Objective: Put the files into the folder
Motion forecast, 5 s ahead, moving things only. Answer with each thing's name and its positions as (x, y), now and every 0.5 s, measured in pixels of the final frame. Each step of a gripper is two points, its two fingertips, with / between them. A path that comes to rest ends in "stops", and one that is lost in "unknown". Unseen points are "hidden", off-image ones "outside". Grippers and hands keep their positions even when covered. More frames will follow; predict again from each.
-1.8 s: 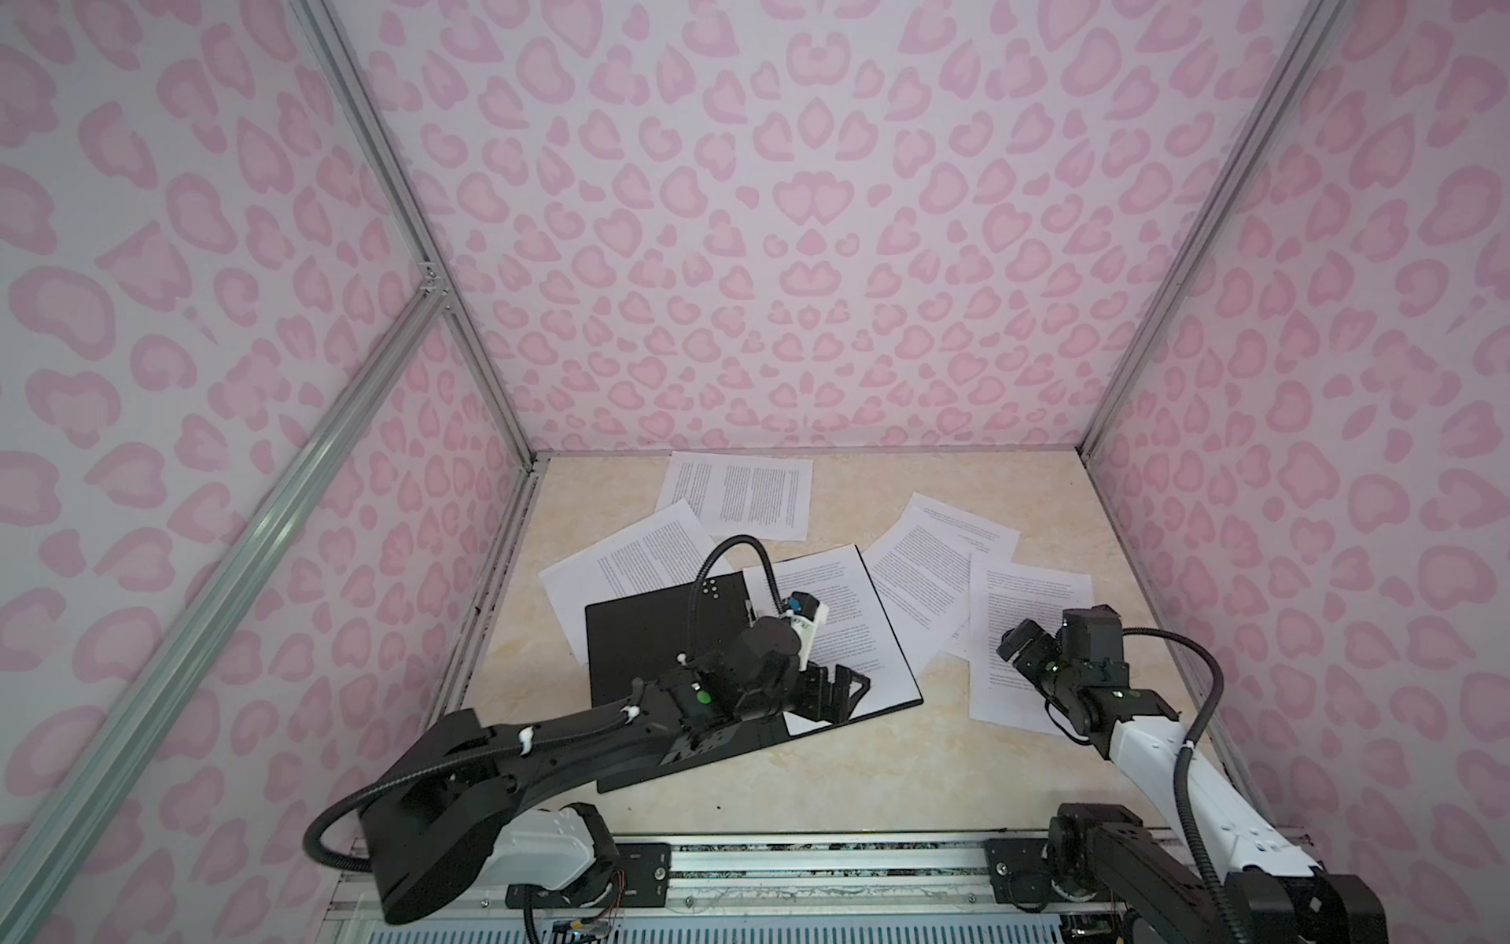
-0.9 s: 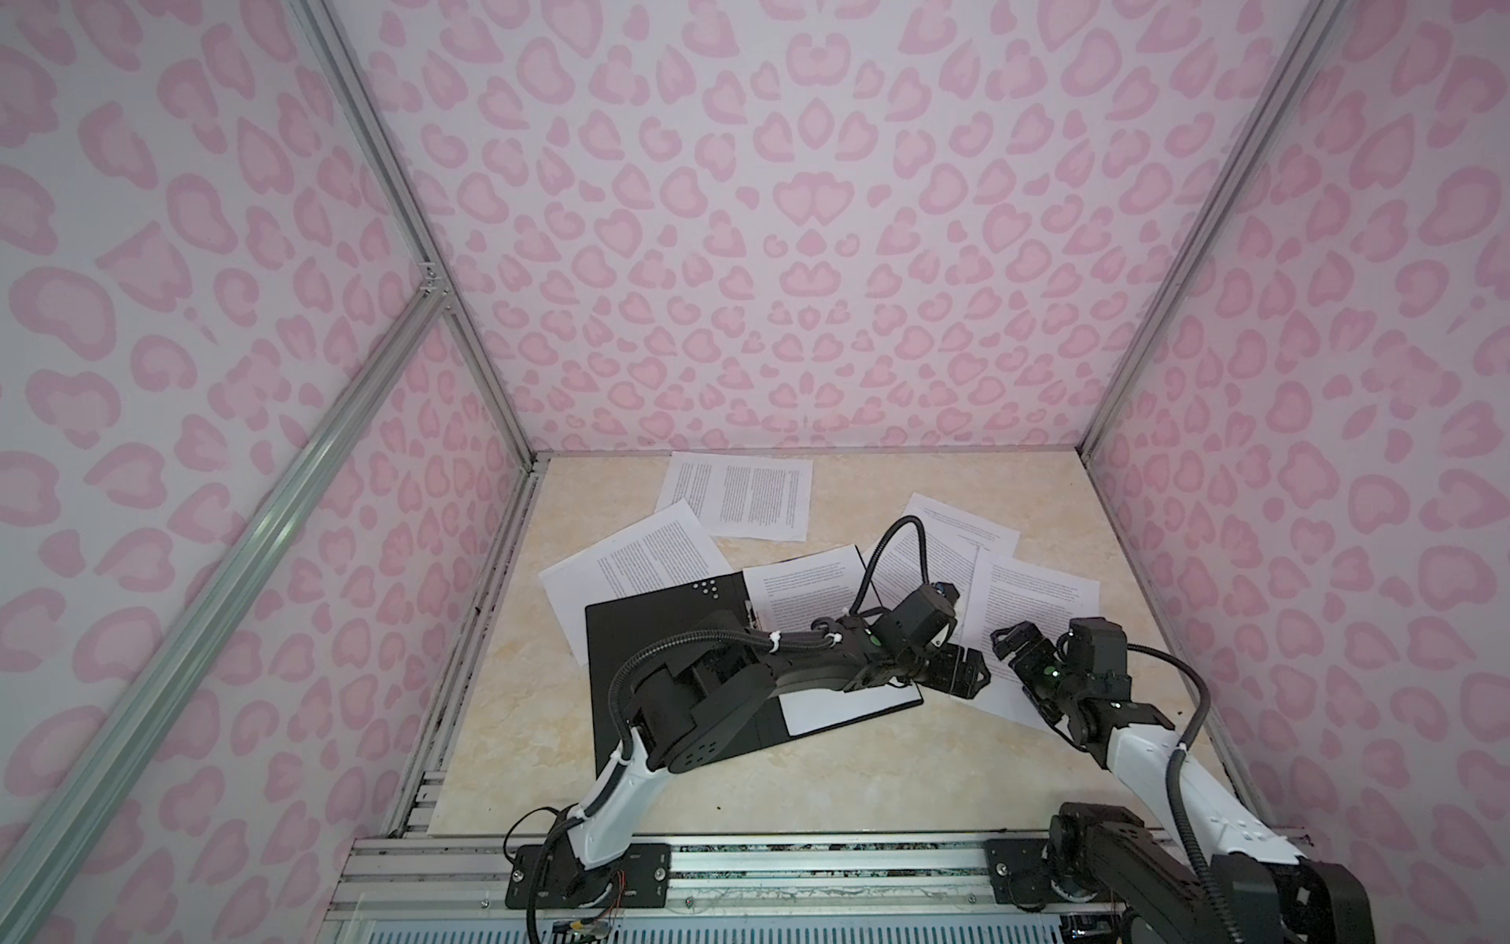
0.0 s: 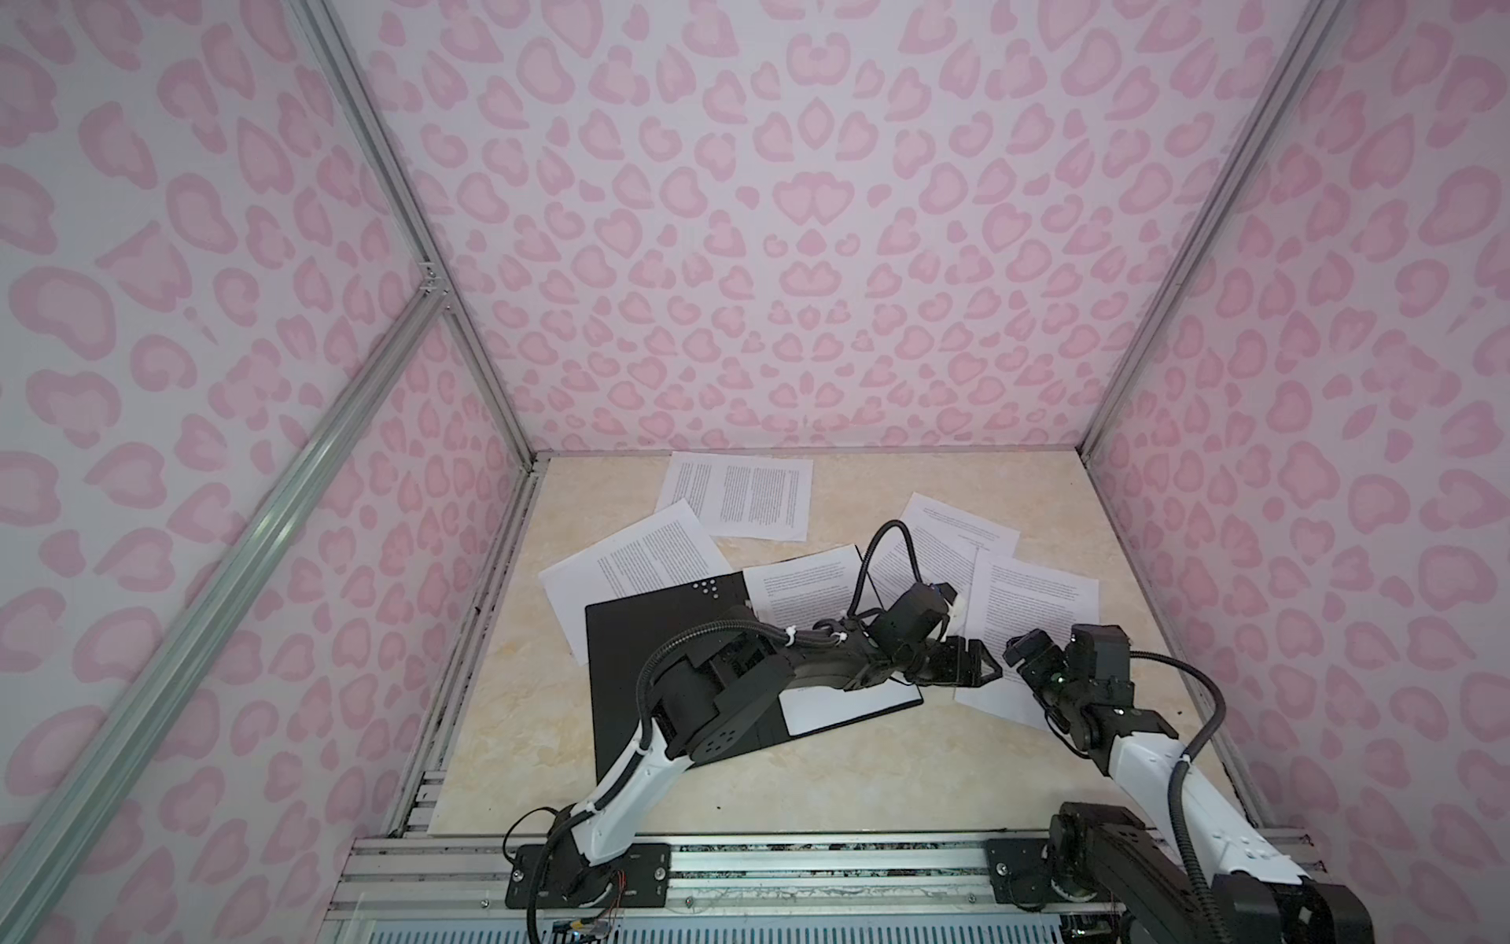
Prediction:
printed paper sheet: (1036, 647) (1041, 647) (1042, 645) (1024, 644) (945, 598) (818, 586) (755, 612) (739, 632) stops
robot's left gripper: (965, 673)/(1004, 674) (979, 670)/(1001, 666) (989, 668)/(997, 666) (979, 674)/(979, 674) (954, 615)/(954, 616) (776, 616)/(777, 616) (701, 689)/(701, 688) stops
robot's right gripper: (1011, 643)/(1046, 688) (1006, 643)/(1039, 688) (1002, 642)/(1035, 685) (1006, 624)/(1041, 664) (998, 620)/(1035, 653) (959, 619)/(998, 642) (895, 632)/(936, 636) (794, 637)/(831, 631) (785, 671)/(806, 669) stops

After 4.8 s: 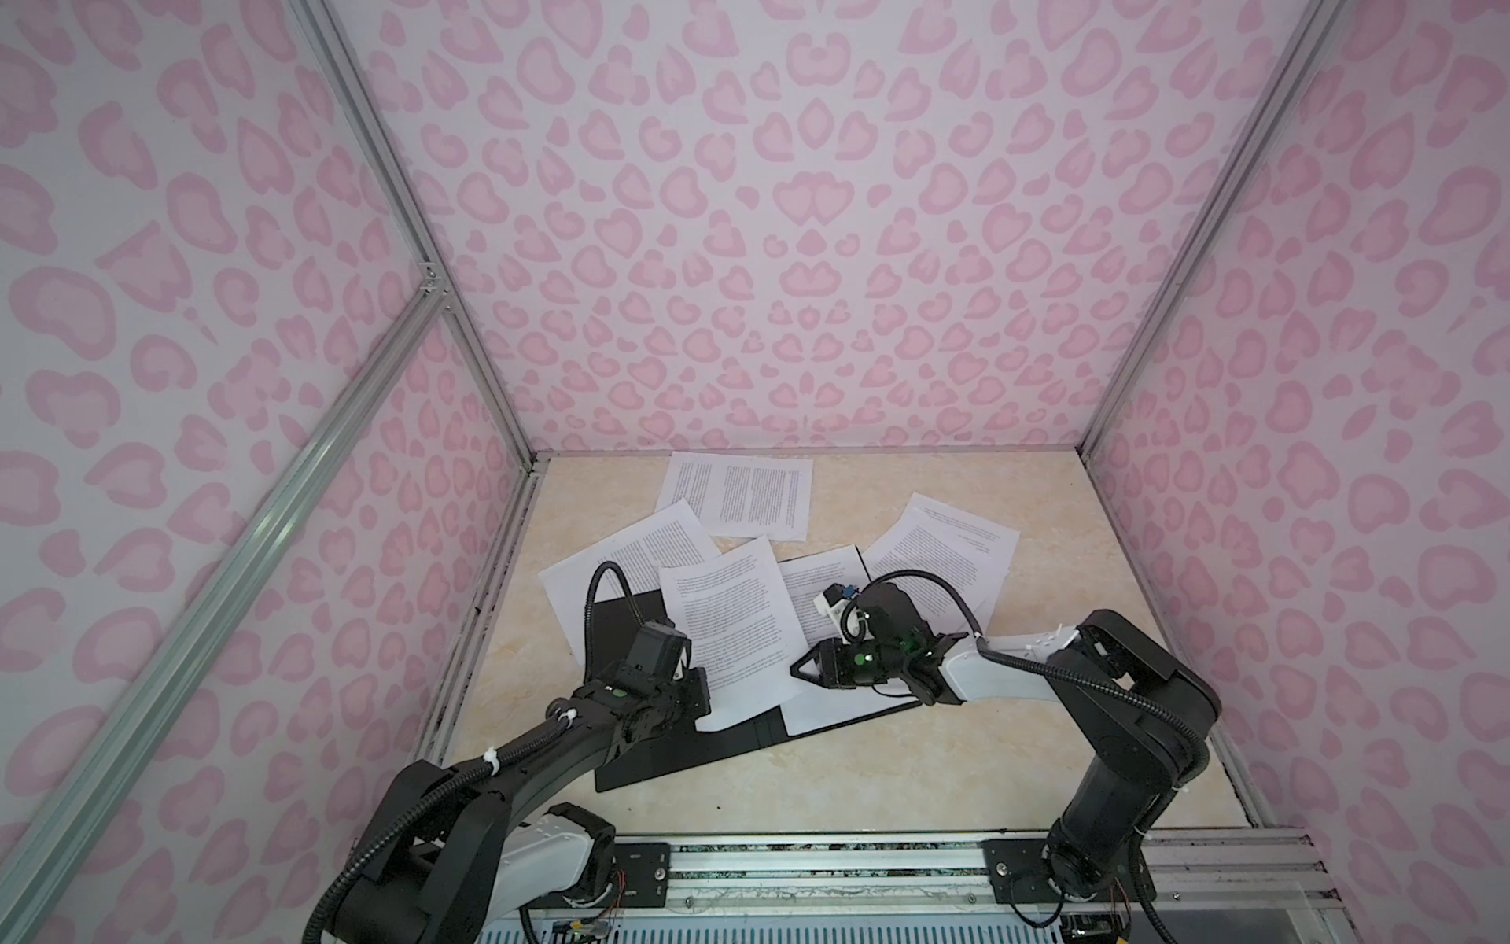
printed paper sheet: (739, 632) (741, 632) (750, 625) (795, 609) (829, 616) (837, 619) (839, 624) (832, 626) (826, 631) stops
robot's left gripper: (701, 694)/(702, 694) (701, 694)/(702, 694) (685, 688)/(725, 678) (675, 665)/(722, 659) stops
robot's right gripper: (791, 670)/(800, 670) (803, 671)/(804, 671) (810, 663)/(811, 663) (863, 648)/(864, 647) (905, 657)/(907, 657) (914, 660)/(915, 660) (903, 667)/(904, 667) (888, 671)/(889, 671) stops

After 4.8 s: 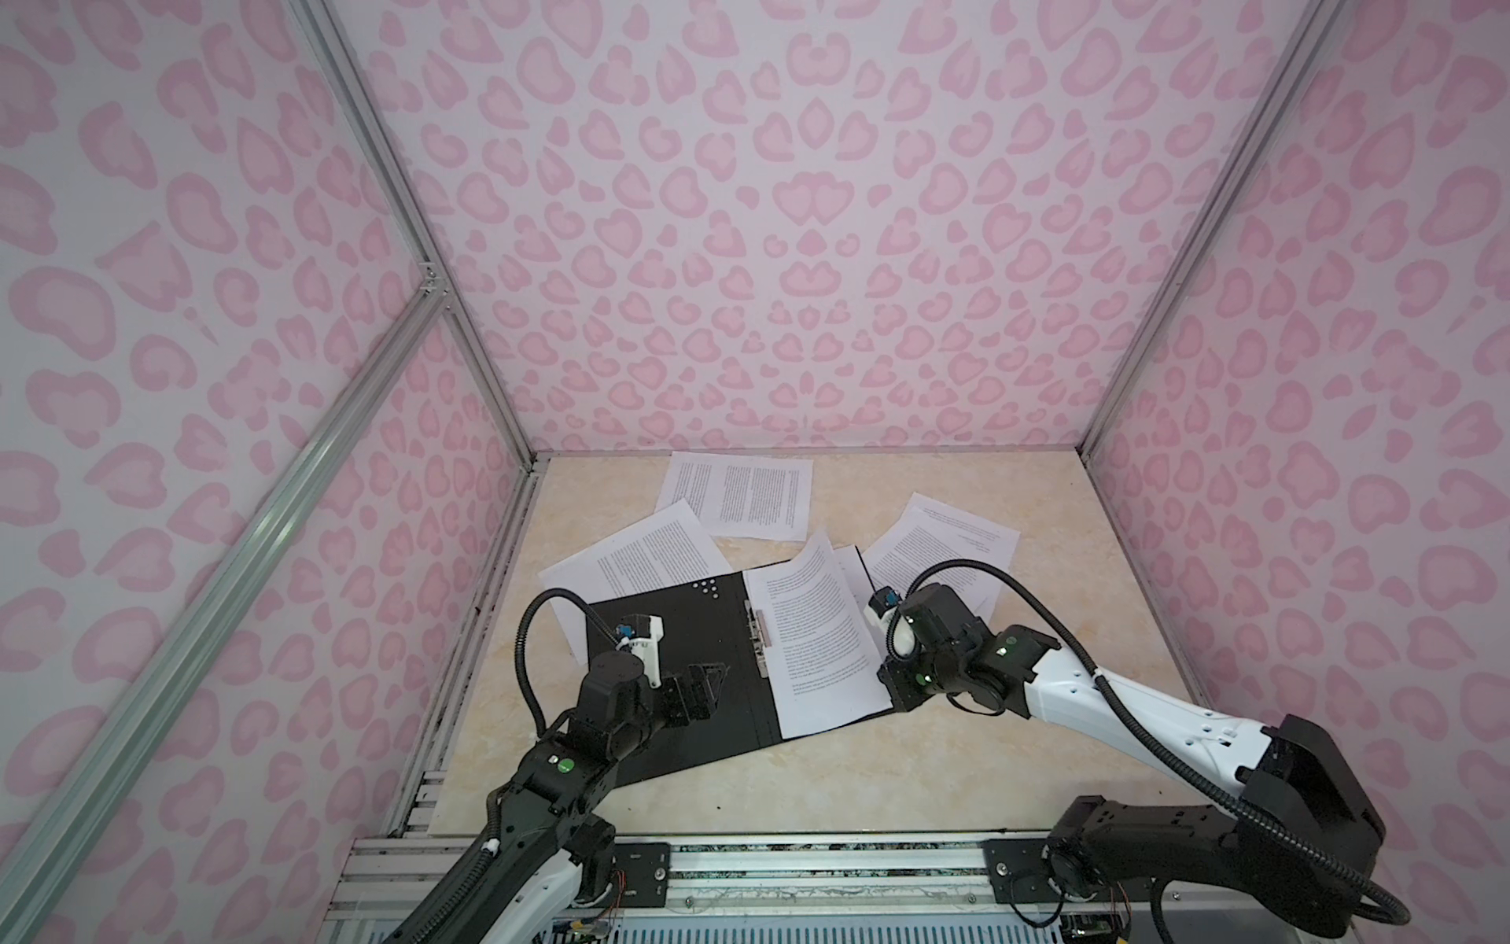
robot's right gripper: (879, 677)/(880, 676) (880, 674)/(881, 673) (880, 674)/(882, 673) (872, 678)/(894, 665) (870, 678)/(905, 659) (870, 677)/(908, 662) (868, 681)/(906, 670) (866, 678)/(904, 668) (882, 670)/(921, 667) (855, 682)/(890, 678) (887, 645)/(922, 652)

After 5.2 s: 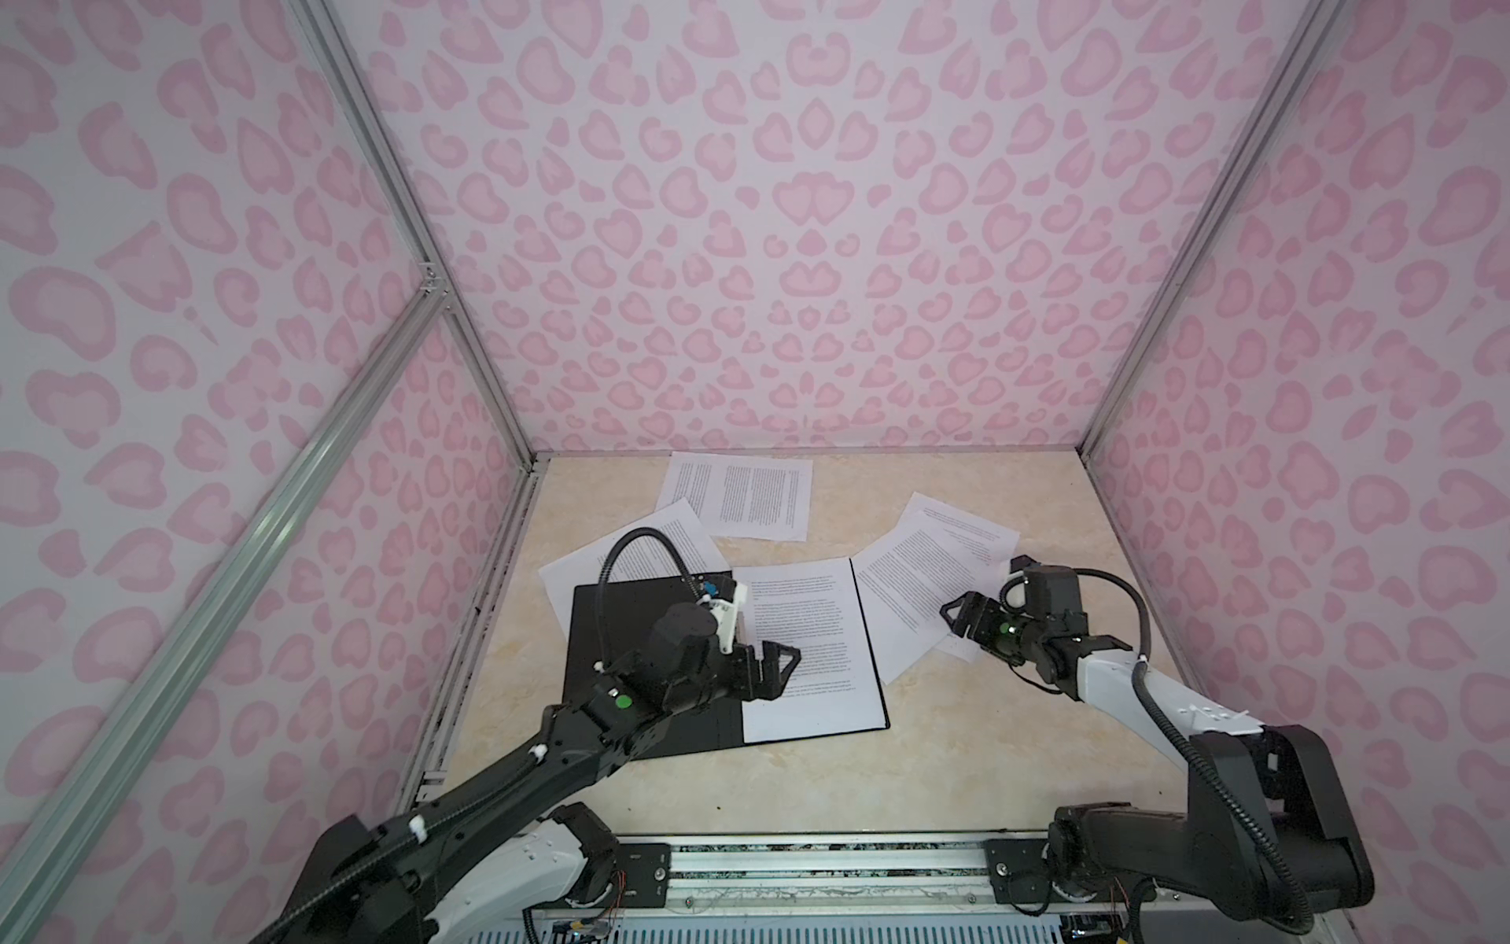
printed paper sheet: (915, 597) (915, 597) (915, 597) (911, 595) (905, 593) (903, 591) (902, 587) (904, 583) (911, 578) (923, 572) (935, 565)
robot's left gripper: (751, 650)/(800, 655) (875, 631)/(924, 636) (894, 637)/(939, 644) (900, 633)/(942, 638) (902, 633)/(943, 638) (906, 633)/(946, 639) (908, 633)/(947, 638) (909, 632)/(947, 638) (907, 629)/(945, 635) (908, 599)/(951, 605) (868, 552)/(915, 575)
robot's right gripper: (941, 610)/(975, 629) (986, 592)/(1014, 620) (980, 562)/(1001, 587) (973, 565)/(993, 588) (952, 560)/(975, 581) (936, 559)/(955, 579) (929, 559)/(949, 580) (918, 575)/(935, 588) (927, 583)/(928, 584) (935, 577)/(936, 578) (947, 567)/(948, 568)

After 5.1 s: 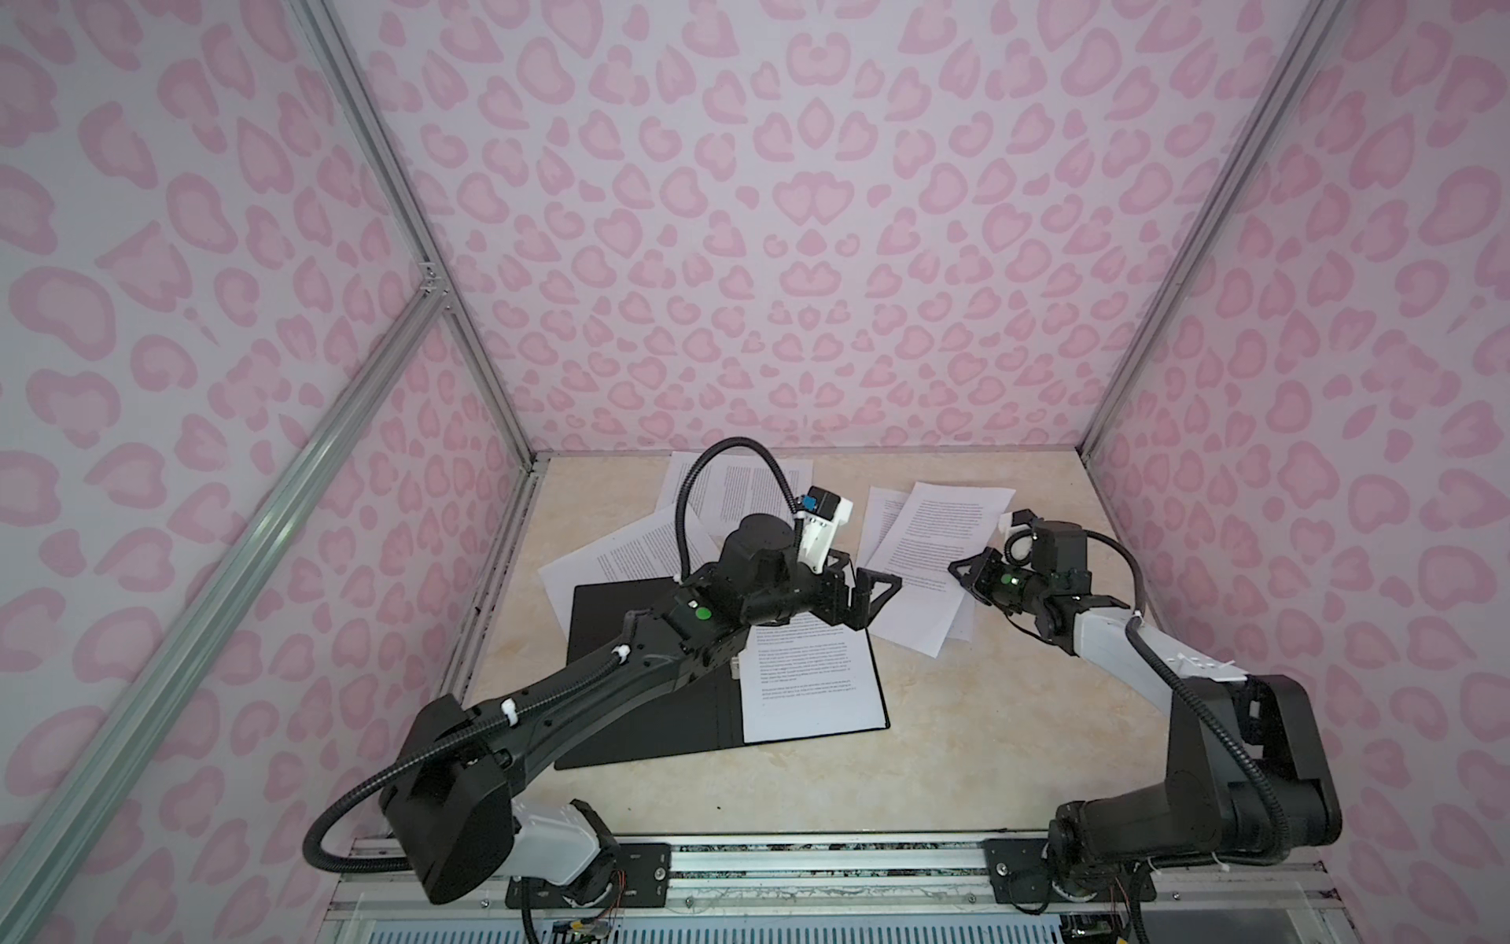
printed paper sheet: (937, 564) (911, 538) (871, 590) (832, 642) (818, 653) (814, 649) stops
robot's left gripper: (852, 558)/(900, 582) (703, 612)/(755, 627) (653, 616)/(712, 618) (669, 616)/(730, 618) (691, 618)/(751, 623) (697, 618)/(757, 624) stops
robot's right gripper: (949, 565)/(951, 566) (908, 541)/(910, 541) (834, 573)/(836, 573) (846, 637)/(848, 638) (844, 638)/(846, 638) (841, 631)/(843, 631) (837, 629)/(838, 629) stops

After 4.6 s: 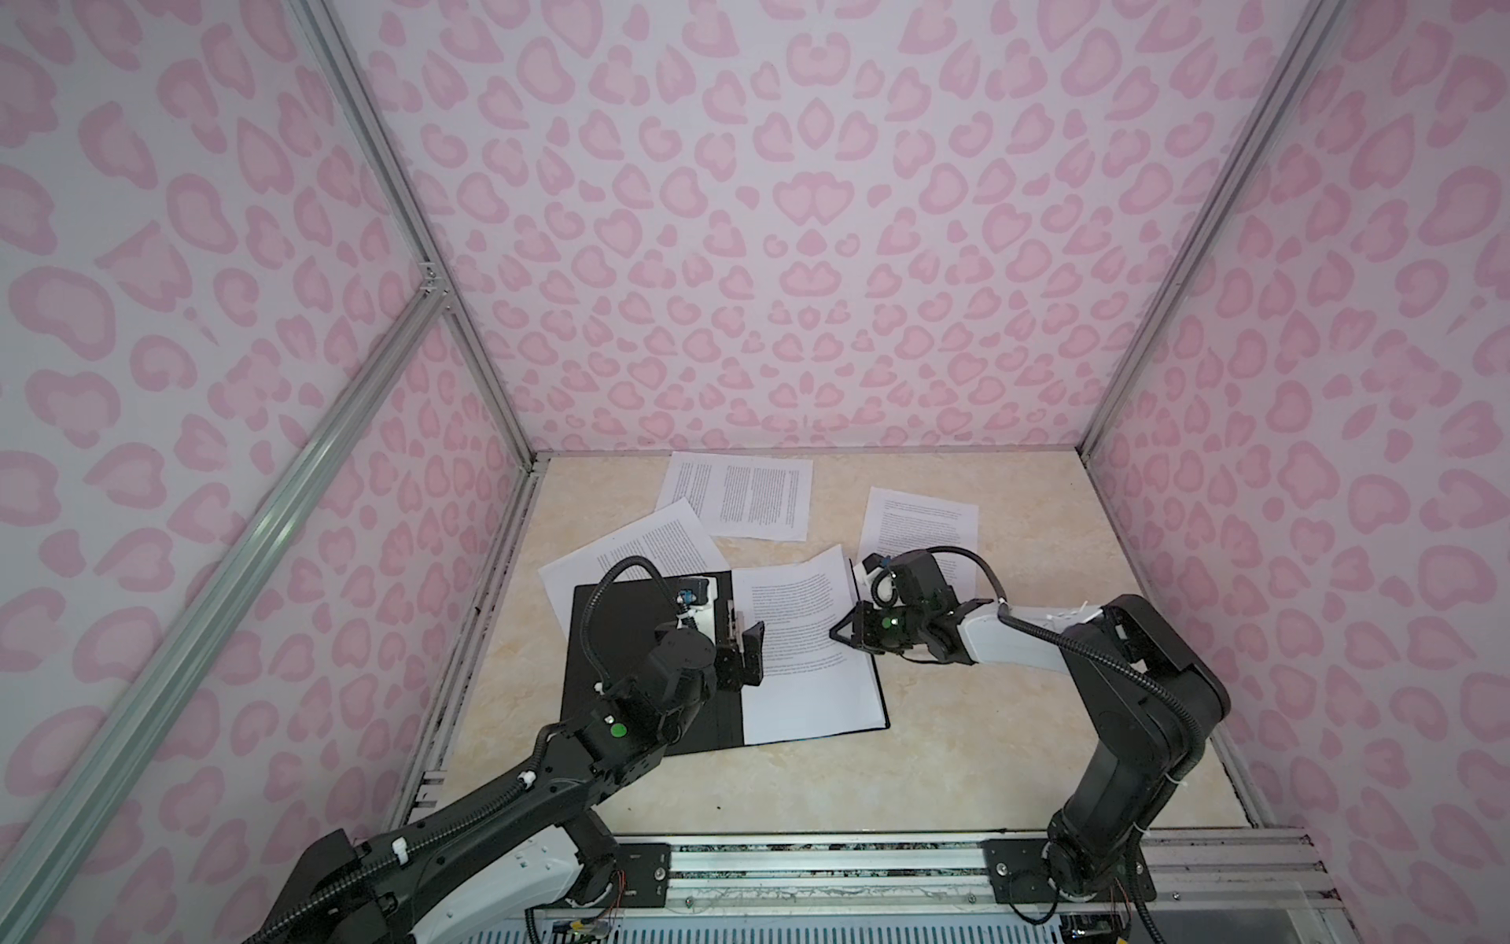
printed paper sheet: (918, 562) (918, 562) (918, 562) (918, 562) (931, 578) (966, 620) (992, 645) (1004, 647) (1006, 639) (1007, 629) (1021, 628)
robot's left gripper: (703, 618)/(762, 624) (703, 618)/(763, 624) (703, 616)/(763, 623) (716, 620)/(774, 629) (751, 631)/(806, 648) (821, 651)/(869, 677) (913, 655)/(961, 678) (940, 653)/(987, 673) (943, 656)/(985, 672) stops
robot's right gripper: (829, 634)/(834, 635) (831, 631)/(850, 635) (875, 604)/(909, 614) (877, 558)/(912, 573) (871, 539)/(912, 557) (913, 576)/(950, 603) (972, 595)/(1007, 629) (1072, 607)/(1100, 658) (1056, 595)/(1079, 640) (1013, 602)/(1035, 642) (1016, 601)/(1036, 641)

